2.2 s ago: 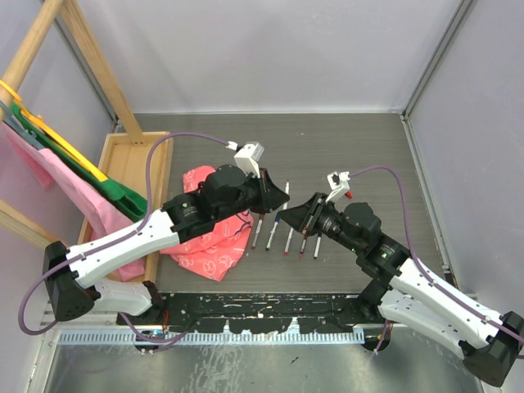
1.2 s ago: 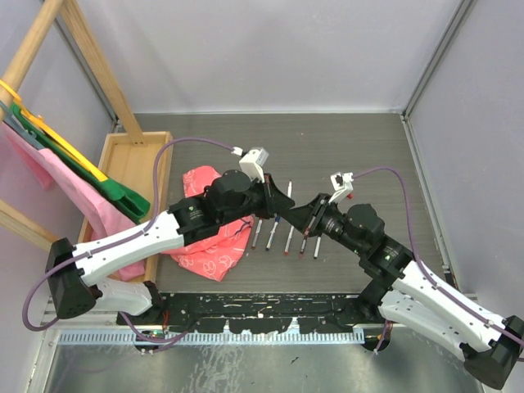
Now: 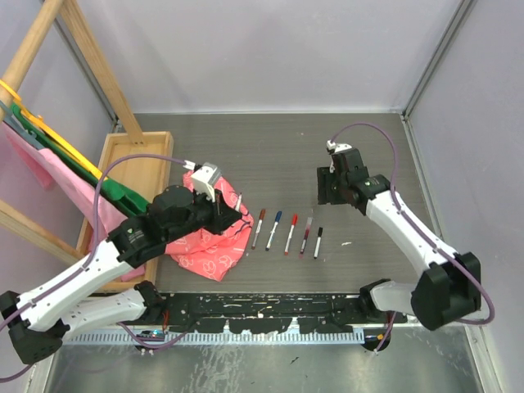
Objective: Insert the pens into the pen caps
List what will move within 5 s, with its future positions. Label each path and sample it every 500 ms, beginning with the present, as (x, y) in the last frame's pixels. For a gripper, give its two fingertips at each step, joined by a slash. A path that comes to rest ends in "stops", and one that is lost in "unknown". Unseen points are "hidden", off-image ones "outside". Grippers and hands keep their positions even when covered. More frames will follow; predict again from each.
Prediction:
white pen body: (236, 209) (234, 225) (232, 227) (232, 227) (235, 225) (238, 224) (242, 214) (245, 210) (248, 213) stops
red pen cap: hidden hidden (348, 193) (348, 193) (344, 177) (341, 161) (309, 174) (278, 183) (262, 184) (257, 185) (256, 187)
robot's left gripper: (238, 213)/(239, 213) (236, 227)/(237, 228) (234, 229)/(235, 230) (234, 229)/(235, 230) (234, 230)/(235, 231) (240, 226)/(241, 226) (247, 215)/(249, 216) (248, 213)/(249, 214) (252, 217)/(253, 218) stops
robot's right gripper: (319, 198)/(336, 197) (340, 198)/(356, 196) (342, 190)/(354, 189) (344, 194)/(351, 194) (345, 192)/(348, 192) (341, 157)/(345, 157) (310, 175)/(313, 175) (274, 181)/(276, 180) (258, 181)/(260, 180) (256, 183)/(257, 182) (255, 185)/(256, 184)

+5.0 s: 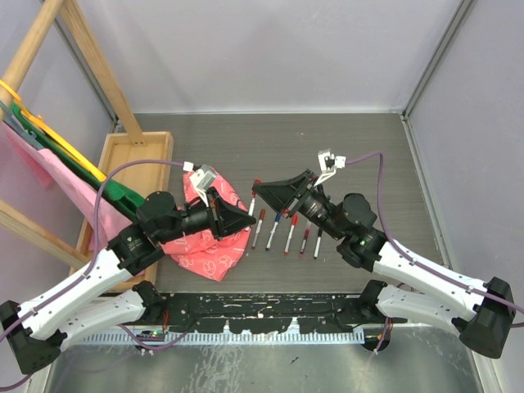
red pen cap: (255, 187) (256, 188) (256, 190) (256, 194) (257, 196) (259, 189) (259, 185) (258, 189) (257, 194) (258, 198) (257, 193)
robot's right gripper: (254, 185)/(256, 184) (255, 187)/(257, 186) (255, 189)/(257, 188) (254, 192)/(256, 190) (257, 197)/(258, 195) (259, 182)/(261, 180) (257, 184)/(259, 183) (256, 187)/(258, 186) (255, 193)/(257, 192) (256, 200)/(257, 199) (259, 211)/(265, 208)

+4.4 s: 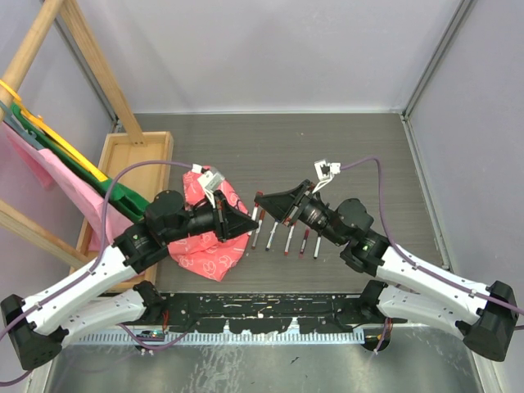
white pen body: (253, 219) (254, 213) (254, 211) (255, 213) (255, 214) (258, 221) (244, 243) (242, 249) (253, 236) (260, 219) (261, 208)
red pen cap: (258, 199) (257, 194) (257, 193) (259, 195) (260, 196) (263, 203) (252, 226) (251, 233) (262, 220) (268, 202) (268, 190)
robot's left gripper: (256, 220)/(257, 221) (258, 213)/(259, 214) (257, 214)/(258, 215) (258, 217)/(259, 217) (258, 216)/(259, 217) (261, 220)/(262, 221) (250, 240)/(251, 240) (237, 253)/(238, 254) (260, 233)/(260, 234) (267, 221)/(267, 222) (265, 211)/(265, 213)
robot's right gripper: (256, 199)/(257, 198) (257, 212)/(262, 209) (262, 191)/(275, 187) (253, 183)/(261, 181) (255, 185)/(257, 184) (256, 195)/(259, 194) (251, 217)/(254, 217) (245, 232)/(248, 232) (261, 207)/(264, 207) (267, 199)/(274, 197) (275, 210)/(284, 206)

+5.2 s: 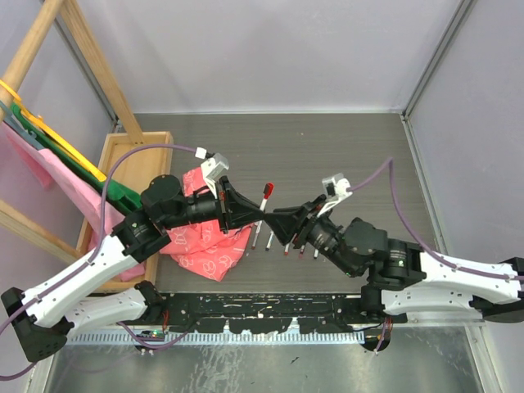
white pen body: (261, 209) (259, 206) (260, 209) (260, 210) (282, 219) (322, 240) (333, 248) stops
red pen cap: (268, 191) (265, 188) (266, 190) (266, 191) (273, 192) hidden hidden hidden hidden (335, 233) (335, 233)
robot's left gripper: (265, 212)/(266, 213) (264, 209)/(264, 211) (264, 212)/(265, 213) (264, 213)/(264, 214) (250, 210)/(257, 221) (240, 214)/(249, 223) (238, 216)/(248, 224) (236, 218)/(246, 226) (234, 217)/(244, 226) (211, 212)/(227, 219) (171, 213)/(197, 221)
robot's right gripper: (263, 214)/(273, 209) (258, 209)/(266, 205) (263, 202)/(271, 199) (260, 202)/(262, 201) (280, 210)/(282, 210) (328, 237)/(330, 237) (334, 247)/(336, 247) (333, 244)/(336, 244) (330, 238)/(339, 240) (328, 204)/(347, 206) (336, 201)/(366, 201)

